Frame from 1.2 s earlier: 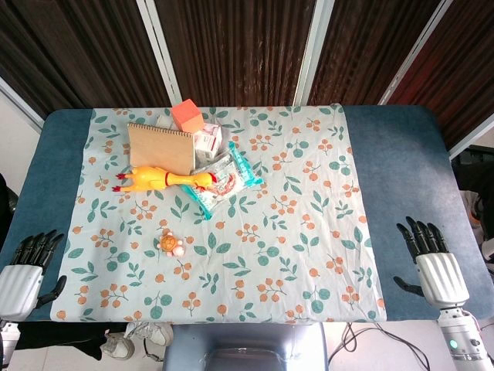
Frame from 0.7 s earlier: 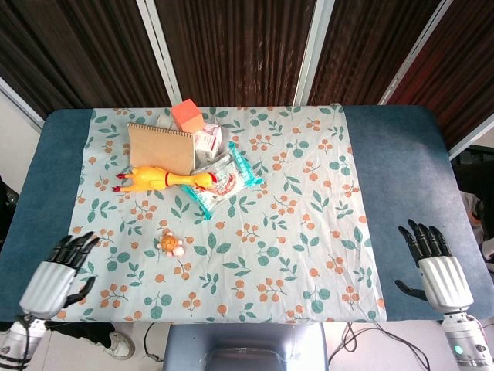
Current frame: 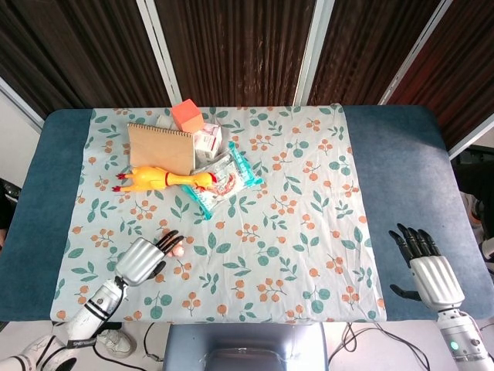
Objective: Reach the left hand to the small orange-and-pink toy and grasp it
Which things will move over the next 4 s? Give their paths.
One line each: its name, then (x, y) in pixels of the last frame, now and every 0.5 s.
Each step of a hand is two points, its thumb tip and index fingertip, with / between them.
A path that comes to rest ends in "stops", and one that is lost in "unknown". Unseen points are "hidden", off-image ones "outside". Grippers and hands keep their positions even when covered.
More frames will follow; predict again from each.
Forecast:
orange-and-pink toy turtle: (171, 244) (171, 244) (171, 246) (173, 242) (174, 246) (174, 246) (174, 245) (175, 246) (181, 245)
left robot hand: (164, 262)/(184, 237) (165, 251)/(176, 236) (167, 250)/(175, 239) (170, 245)/(176, 234) (170, 249)/(178, 237) (169, 250)/(179, 237) (169, 249)/(176, 237) (170, 250)/(177, 238) (164, 254)/(176, 236)

